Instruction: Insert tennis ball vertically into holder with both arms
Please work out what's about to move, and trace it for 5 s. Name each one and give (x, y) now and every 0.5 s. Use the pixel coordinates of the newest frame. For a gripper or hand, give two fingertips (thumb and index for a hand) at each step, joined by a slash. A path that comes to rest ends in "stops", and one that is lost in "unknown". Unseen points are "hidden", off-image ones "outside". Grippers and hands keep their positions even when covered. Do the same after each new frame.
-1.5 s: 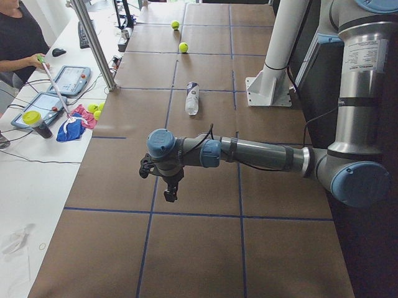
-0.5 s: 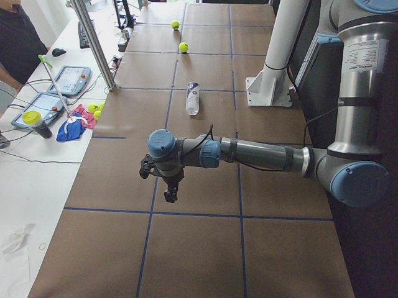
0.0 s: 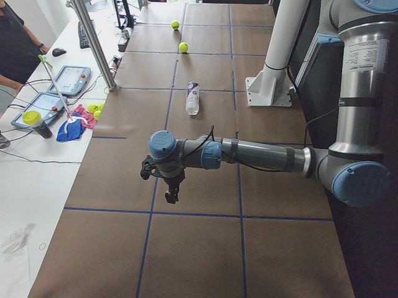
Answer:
robot's left gripper: (176, 199)/(182, 179) (176, 198)/(182, 178) (175, 197)/(182, 176) (172, 193)/(180, 173) (172, 187)/(180, 168) (162, 168)/(173, 151) (159, 131)/(172, 119) (172, 101)/(187, 96) (182, 85)/(196, 82) (183, 80)/(196, 79) (186, 82)/(200, 84)

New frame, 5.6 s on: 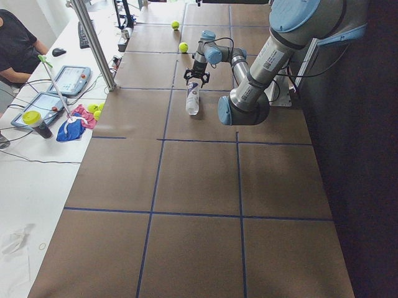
clear tennis ball can: (193, 99) (192, 99) (192, 99) (190, 94) (187, 86) (183, 69) (180, 56) (182, 63) (185, 69) (186, 71) (187, 73)
robot's left gripper: (187, 85)/(201, 88) (185, 87)/(199, 90) (185, 90)/(198, 93) (185, 91)/(194, 93) (182, 78)/(191, 80) (174, 53)/(183, 52) (172, 50)/(180, 46) (177, 57)/(184, 52) (178, 62)/(185, 57) (179, 67)/(187, 61) (180, 68)/(188, 62)
robot's right gripper: (200, 6)/(198, 2) (200, 6)/(197, 2) (199, 6)/(197, 2) (199, 6)/(197, 2) (199, 6)/(197, 2) (196, 5)/(193, 1) (187, 11)/(183, 8) (179, 21)/(176, 17) (175, 28)/(173, 23) (175, 33)/(172, 27) (176, 35)/(174, 29)

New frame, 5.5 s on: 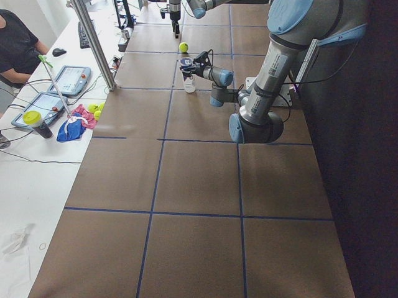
yellow tennis ball: (183, 47) (183, 47) (183, 47) (182, 47) (181, 43) (179, 37) (182, 43) (185, 51) (189, 59) (189, 70) (190, 80)
human hand on the right: outside outside outside outside outside (12, 24)/(11, 21) (10, 17)/(8, 15) (7, 9)/(5, 7) (5, 2)/(2, 1) outside outside
robot's right gripper: (178, 39)/(175, 33) (180, 44)/(178, 38) (185, 49)/(182, 43) (186, 51)/(184, 46) (183, 44)/(181, 39) (181, 41)/(180, 38) (182, 49)/(182, 46) (185, 55)/(185, 52) (187, 56)/(187, 52) (184, 50)/(184, 46) (173, 33)/(173, 28)

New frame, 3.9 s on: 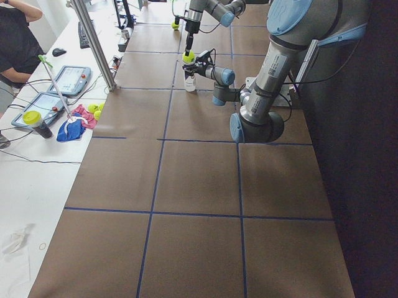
yellow tennis ball: (188, 58) (189, 68) (190, 79) (190, 86) stops
robot's right gripper: (187, 56)/(187, 52) (185, 52)/(185, 48) (175, 34)/(174, 29) (166, 23)/(167, 16) (171, 19)/(172, 12) (175, 21)/(175, 14) (177, 24)/(176, 17) (178, 27)/(176, 20) (178, 29)/(176, 21) (176, 29)/(175, 22) (172, 24)/(171, 19)

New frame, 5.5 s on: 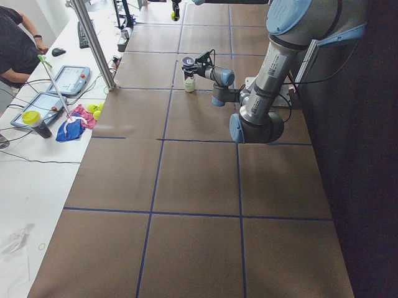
yellow tennis ball: (175, 16) (185, 28) (194, 40) (195, 47) (192, 49) (191, 56) (190, 68) (190, 79) stops
robot's left gripper: (183, 68)/(191, 61) (183, 68)/(191, 61) (183, 68)/(191, 62) (183, 68)/(191, 62) (183, 68)/(191, 62) (183, 68)/(191, 62) (183, 69)/(191, 62) (183, 68)/(191, 62) (183, 67)/(192, 60) (183, 61)/(193, 53) (182, 48)/(193, 39)
robot's right gripper: (180, 20)/(178, 16) (188, 35)/(189, 32) (196, 47)/(197, 45) (195, 52)/(196, 50) (190, 53)/(191, 51) (189, 54)/(190, 52) (188, 55)/(190, 52) (188, 54)/(190, 51) (186, 51)/(188, 48) (179, 36)/(182, 34) (175, 21)/(177, 19)

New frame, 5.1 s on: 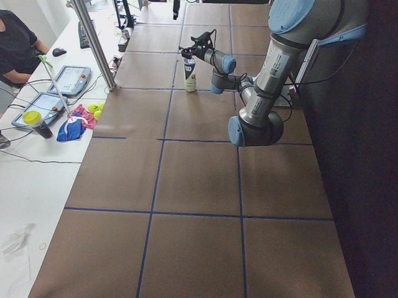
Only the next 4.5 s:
robot's left gripper: (179, 48)/(190, 39) (161, 71)/(171, 62) (145, 110)/(155, 100) (133, 140)/(142, 125) (130, 173)/(140, 155) (150, 196)/(155, 174) (169, 206)/(171, 183) (182, 212)/(182, 189) (187, 212)/(188, 189) (190, 207)/(191, 185)
robot's right gripper: (175, 20)/(177, 17) (173, 15)/(174, 12) (169, 7)/(169, 2) (172, 1)/outside outside outside (190, 0)/outside outside (202, 0)/outside (203, 0)/outside

